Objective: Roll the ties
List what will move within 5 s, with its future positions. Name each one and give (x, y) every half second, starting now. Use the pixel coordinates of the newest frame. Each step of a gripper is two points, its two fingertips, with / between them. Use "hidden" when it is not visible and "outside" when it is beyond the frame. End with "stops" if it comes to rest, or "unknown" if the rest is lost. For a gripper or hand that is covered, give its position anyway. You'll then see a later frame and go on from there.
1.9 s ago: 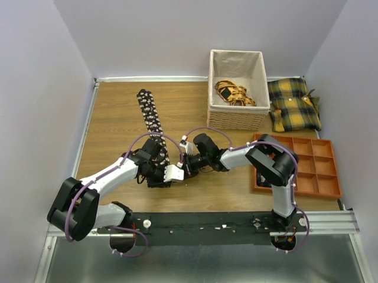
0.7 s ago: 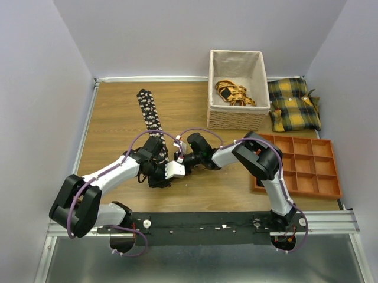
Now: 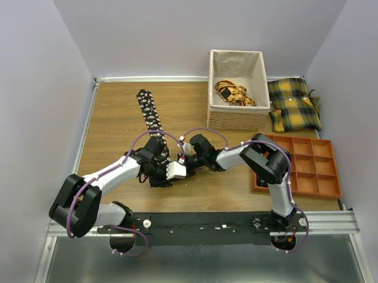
black floral tie: (155, 135) (155, 135) (155, 135) (155, 135) (156, 135) (159, 137) (160, 140) stops
robot's left gripper: (166, 182)/(166, 186) (167, 181)/(166, 186) (166, 182)/(166, 186) (166, 181)/(166, 187) (166, 181)/(166, 186) (169, 182)/(168, 186) (169, 186)/(169, 190) stops
robot's right gripper: (171, 182)/(171, 182) (173, 181)/(173, 181) (170, 182)/(170, 182) (168, 182)/(168, 182) (168, 182)/(168, 182) (180, 186)/(182, 183) (174, 192)/(174, 182) (171, 198)/(169, 188) (171, 194)/(170, 184) (170, 192)/(171, 182) (169, 191)/(169, 186)

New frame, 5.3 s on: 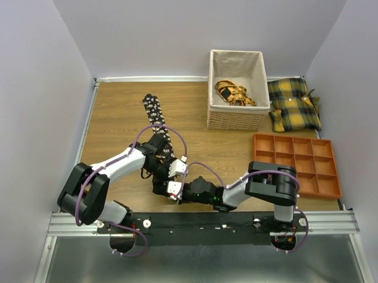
robot's left gripper: (172, 180)/(170, 196) (164, 172)/(162, 190) (161, 171)/(159, 190) (170, 173)/(168, 192) (172, 180)/(169, 195) (172, 182)/(170, 192) (172, 185)/(171, 191) (173, 187)/(173, 191) (177, 183)/(177, 187) (178, 185)/(178, 189) (175, 189)/(174, 192)
robot's right gripper: (168, 193)/(169, 189) (168, 195)/(169, 191) (170, 192)/(171, 189) (170, 189)/(171, 187) (171, 188)/(172, 186) (172, 188)/(173, 187) (174, 187)/(177, 185) (190, 189)/(196, 177) (201, 152)/(217, 136) (196, 198)/(201, 179) (178, 203)/(182, 184)

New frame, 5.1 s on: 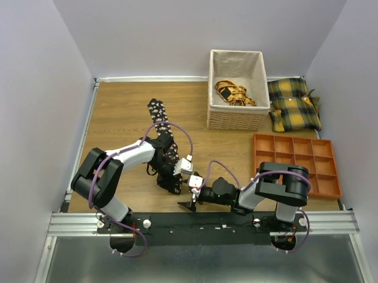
black floral tie: (167, 146) (167, 146) (167, 146) (167, 147) (169, 148) (170, 151) (170, 152) (169, 156) (169, 162) (170, 159) (170, 156)
robot's left gripper: (175, 189)/(174, 192) (174, 189)/(174, 192) (174, 190)/(173, 193) (173, 191)/(172, 194) (173, 186)/(171, 200) (170, 177)/(170, 194) (170, 173)/(167, 192) (170, 175)/(166, 194) (172, 183)/(167, 203) (175, 194)/(169, 213) (178, 194)/(174, 211)
robot's right gripper: (177, 202)/(182, 183) (173, 198)/(177, 182) (172, 195)/(174, 184) (171, 192)/(172, 189) (172, 192)/(172, 190) (171, 196)/(171, 194) (170, 197)/(171, 196) (171, 205)/(171, 204) (174, 208)/(174, 208) (175, 204)/(175, 204) (175, 200)/(176, 200)

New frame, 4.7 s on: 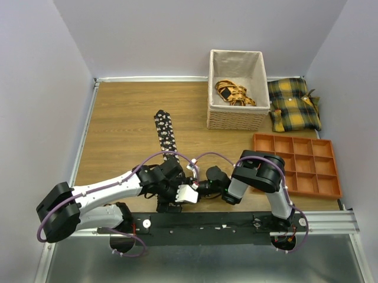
robot's left gripper: (177, 194)/(172, 213) (177, 192)/(175, 209) (176, 194)/(175, 203) (177, 194)/(177, 202) (179, 193)/(179, 201) (180, 194)/(180, 200) (184, 194)/(183, 200) (184, 194)/(183, 199) (181, 191)/(180, 195) (179, 195)/(178, 199) (179, 196)/(178, 200)
robot's right gripper: (175, 203)/(175, 202) (175, 199)/(176, 200) (176, 198)/(177, 198) (177, 196)/(182, 197) (179, 196)/(185, 196) (180, 195)/(183, 196) (185, 196)/(190, 196) (193, 201)/(197, 199) (195, 205)/(198, 194) (186, 203)/(191, 190) (179, 205)/(184, 189)

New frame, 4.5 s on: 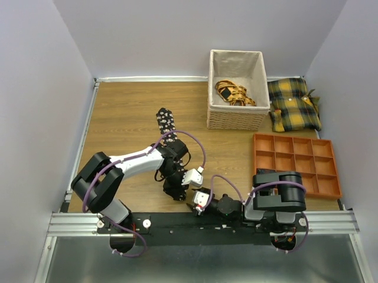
robot's left gripper: (179, 195)/(178, 199) (179, 196)/(178, 200) (178, 196)/(177, 200) (178, 197)/(177, 200) (181, 189)/(179, 201) (178, 177)/(176, 195) (175, 178)/(173, 197) (175, 183)/(171, 202) (169, 181)/(168, 199) (171, 186)/(171, 195) (174, 187)/(173, 195)
robot's right gripper: (186, 203)/(191, 190) (179, 205)/(185, 189) (177, 201)/(180, 191) (177, 199)/(179, 192) (180, 200)/(182, 195) (179, 203)/(182, 198) (174, 198)/(176, 196) (170, 193)/(172, 192) (170, 192)/(172, 192) (171, 191)/(173, 191) (174, 190)/(179, 190)

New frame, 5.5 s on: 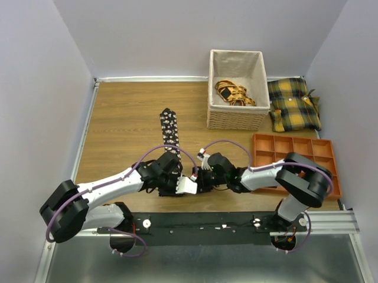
black floral tie: (172, 150) (173, 152) (173, 154) (173, 154) (173, 154) (173, 156) (172, 161) stops
robot's left gripper: (176, 189)/(175, 196) (176, 187)/(175, 193) (175, 191)/(174, 195) (175, 191)/(174, 195) (174, 191)/(173, 195) (176, 188)/(173, 199) (171, 184)/(170, 202) (165, 184)/(165, 201) (164, 175)/(162, 194) (162, 172)/(160, 191) (161, 174)/(157, 195)
robot's right gripper: (184, 192)/(190, 192) (190, 198)/(195, 190) (181, 203)/(185, 189) (175, 200)/(180, 186) (172, 196)/(174, 188) (172, 196)/(174, 190) (168, 202)/(170, 196) (164, 202)/(166, 197) (165, 200)/(167, 195) (163, 202)/(166, 197) (164, 202)/(166, 200)

